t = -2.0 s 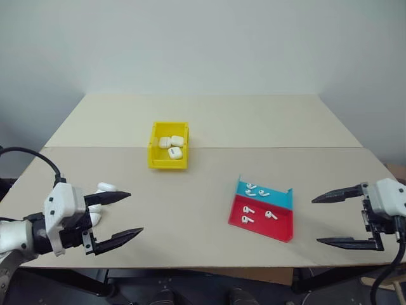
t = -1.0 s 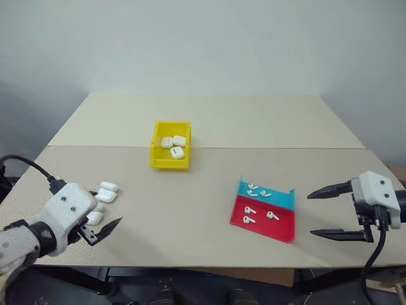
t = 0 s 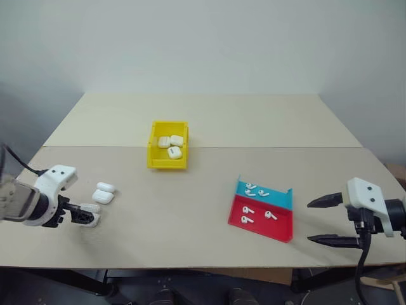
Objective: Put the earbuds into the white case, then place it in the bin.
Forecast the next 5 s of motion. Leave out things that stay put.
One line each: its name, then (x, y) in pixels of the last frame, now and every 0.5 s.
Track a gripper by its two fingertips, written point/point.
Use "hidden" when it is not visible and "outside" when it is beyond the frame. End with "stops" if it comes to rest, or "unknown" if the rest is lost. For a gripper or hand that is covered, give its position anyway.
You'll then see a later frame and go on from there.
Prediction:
white earbud charging case: (88, 215) (88, 215) (88, 215) (90, 214) (93, 193) (162, 172) (187, 179) (184, 199) (182, 203) stops
left gripper: (86, 210)/(94, 219) (91, 212)/(100, 222) (95, 209)/(106, 221) (92, 208)/(102, 220) (93, 193)/(105, 202) (156, 166)/(174, 182) (181, 170)/(200, 190) (180, 187)/(197, 212) (179, 191)/(194, 217) (178, 191)/(193, 216) (178, 189)/(192, 214)
right gripper: (307, 206)/(307, 238) (306, 204)/(305, 236) (304, 202)/(303, 233) (302, 202)/(301, 233) (303, 201)/(301, 231) (298, 187)/(298, 219) (256, 207)/(258, 224) (246, 213)/(247, 227) (245, 215)/(246, 227) stops

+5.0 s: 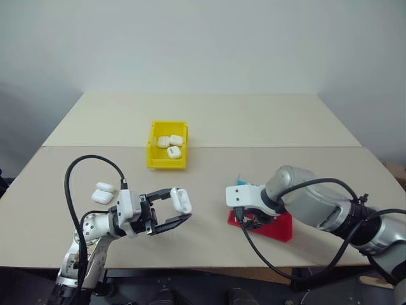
white earbud charging case: (181, 201) (182, 201) (182, 201) (181, 201) (193, 180) (207, 177) (212, 179) (214, 178) (214, 178) (203, 188) (187, 206)
white earbud: hidden hidden hidden hidden (243, 172) (256, 123) (236, 146) (219, 160) (218, 166) (206, 180) (189, 199)
left gripper: (178, 189)/(192, 214) (179, 189)/(193, 214) (179, 189)/(193, 214) (178, 189)/(192, 213) (188, 169)/(208, 196) (203, 166)/(222, 197) (207, 166)/(227, 200) (209, 165)/(229, 201) (209, 165)/(229, 200) (199, 175)/(216, 208) (184, 194)/(198, 223)
right gripper: (243, 216)/(244, 226) (244, 217)/(244, 223) (244, 217)/(244, 223) (244, 217)/(245, 222) (240, 168)/(239, 177) (251, 116)/(249, 130) (231, 138)/(231, 154) (214, 152)/(215, 167) (213, 154)/(214, 173) (229, 146)/(230, 173) (254, 156)/(256, 175)

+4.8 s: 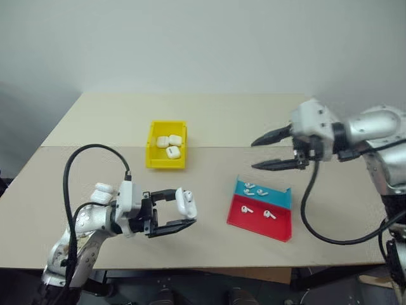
white earbud charging case: (186, 203) (188, 211) (190, 213) (190, 213) (190, 211) (190, 210) (190, 210) (193, 196) (200, 181) (210, 172) (220, 163)
white earbud: (188, 196) (191, 203) (192, 205) (192, 205) (192, 203) (192, 202) (192, 202) (195, 189) (202, 173) (213, 164) (223, 155)
white earbud: (263, 194) (263, 194) (263, 194) (263, 194) (263, 194) (263, 194) (263, 194) (262, 172) (258, 150) (247, 152) (235, 154)
left gripper: (183, 191)/(197, 220) (185, 198)/(200, 227) (187, 200)/(201, 228) (187, 200)/(201, 228) (187, 199)/(201, 226) (187, 198)/(201, 225) (187, 198)/(201, 225) (190, 185)/(206, 212) (196, 169)/(214, 199) (205, 159)/(224, 192) (214, 150)/(233, 185)
right gripper: (251, 145)/(251, 166) (260, 173)/(264, 188) (261, 182)/(264, 194) (260, 187)/(264, 198) (260, 189)/(263, 198) (260, 190)/(262, 197) (260, 191)/(262, 196) (260, 169)/(260, 176) (258, 147)/(255, 155) (247, 148)/(243, 158) (237, 149)/(231, 160)

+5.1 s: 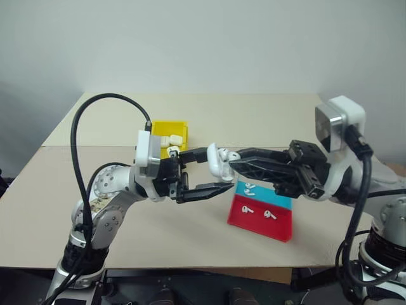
white earbud charging case: (220, 163) (221, 162) (223, 162) (225, 161) (235, 162) (237, 167) (214, 153) (188, 137) (171, 133) (163, 154) (162, 156)
white earbud: (223, 154) (225, 153) (226, 153) (229, 153) (238, 155) hidden hidden hidden hidden hidden hidden
white earbud: (233, 158) (230, 162) (231, 165) (232, 167) (241, 168) hidden hidden hidden hidden hidden hidden
left gripper: (215, 149)/(234, 184) (216, 149)/(236, 183) (218, 149)/(237, 182) (220, 149)/(238, 182) (231, 149)/(245, 181) (233, 153)/(244, 182) (211, 143)/(221, 165) (184, 131)/(195, 145) (169, 124)/(182, 134) (168, 124)/(188, 134) (155, 171)/(170, 196)
right gripper: (235, 152)/(229, 163) (236, 146)/(230, 157) (245, 127)/(241, 139) (249, 110)/(247, 120) (214, 136)/(214, 140) (225, 154)/(225, 157) (238, 163)/(238, 166) (250, 170)/(250, 173) (258, 176)/(258, 179) (263, 184)/(263, 187) (293, 198)/(293, 200)

